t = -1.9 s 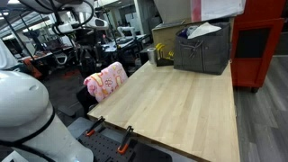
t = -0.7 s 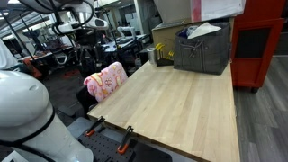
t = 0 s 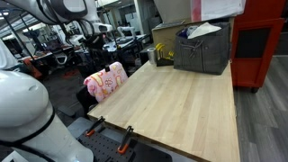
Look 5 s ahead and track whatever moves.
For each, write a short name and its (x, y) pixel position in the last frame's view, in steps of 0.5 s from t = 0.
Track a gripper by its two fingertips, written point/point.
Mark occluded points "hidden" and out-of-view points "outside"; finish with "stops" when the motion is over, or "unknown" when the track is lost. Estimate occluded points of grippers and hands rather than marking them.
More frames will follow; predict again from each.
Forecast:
gripper: (108, 71)/(99, 68) (108, 73)/(101, 67) (108, 72)/(102, 66) (109, 67)/(102, 62) (108, 68)/(101, 63) (107, 67)/(99, 63) (107, 68)/(98, 65) (108, 68)/(99, 65) (107, 71)/(99, 69) (109, 74)/(103, 72) (108, 74)/(105, 73)

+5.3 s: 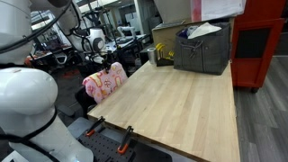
gripper: (108, 73)/(104, 72) (106, 64)/(102, 63) (103, 66)/(98, 64) (105, 68)/(97, 66) (107, 68)/(99, 66) (108, 71)/(100, 69) (106, 71)/(103, 70) (104, 71)/(104, 71) (104, 70)/(104, 70) (104, 73)/(101, 71) (93, 77)/(90, 71)

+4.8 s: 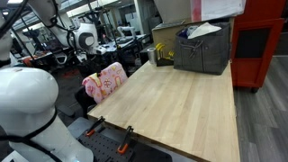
gripper: (99, 76)/(96, 72) (86, 80)/(86, 74) (86, 82)/(88, 74) (87, 82)/(90, 74) (88, 80)/(91, 72) (81, 87)/(88, 78) (81, 86)/(88, 77) (86, 82)/(94, 74) (95, 83)/(103, 74) (93, 88)/(98, 83) (97, 85)/(98, 84)

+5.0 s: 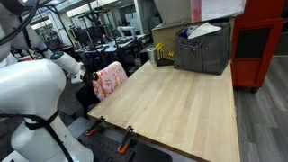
black office chair: (90, 101) (91, 100) (93, 99) (95, 99) (97, 99) stops
gripper: (97, 85)/(98, 84) (101, 82)/(101, 81) (107, 78)/(108, 77) (113, 73)/(114, 72) (119, 70)/(119, 69) (126, 72)/(127, 71) (132, 72)/(133, 71) (134, 75)/(135, 73) (133, 73)/(133, 72) (133, 73)/(134, 72) (139, 77)/(139, 76)

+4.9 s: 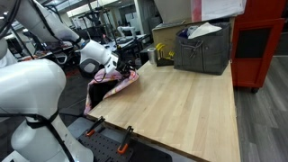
pink patterned blanket: (111, 84) (111, 85) (112, 85) (111, 85) (112, 85) (117, 85) (131, 88) (144, 93) (150, 95) stops
gripper: (137, 76)/(138, 75) (143, 78)/(143, 77) (142, 76)/(143, 75) (142, 77)/(142, 75) (143, 76)/(143, 75) (159, 76)/(160, 74) (190, 81)/(191, 80) (216, 91)/(217, 89) (221, 100)/(222, 98) (218, 107)/(220, 106) (214, 101)/(216, 100)

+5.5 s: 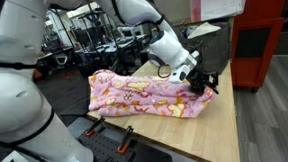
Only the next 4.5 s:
gripper: (212, 96)/(217, 94) (198, 93)/(212, 86) (171, 87)/(184, 77) (153, 85)/(163, 74) (148, 84)/(153, 72) (145, 79)/(148, 67) (147, 78)/(147, 67) (142, 78)/(138, 69) (139, 79)/(131, 74) (144, 79)/(134, 76)

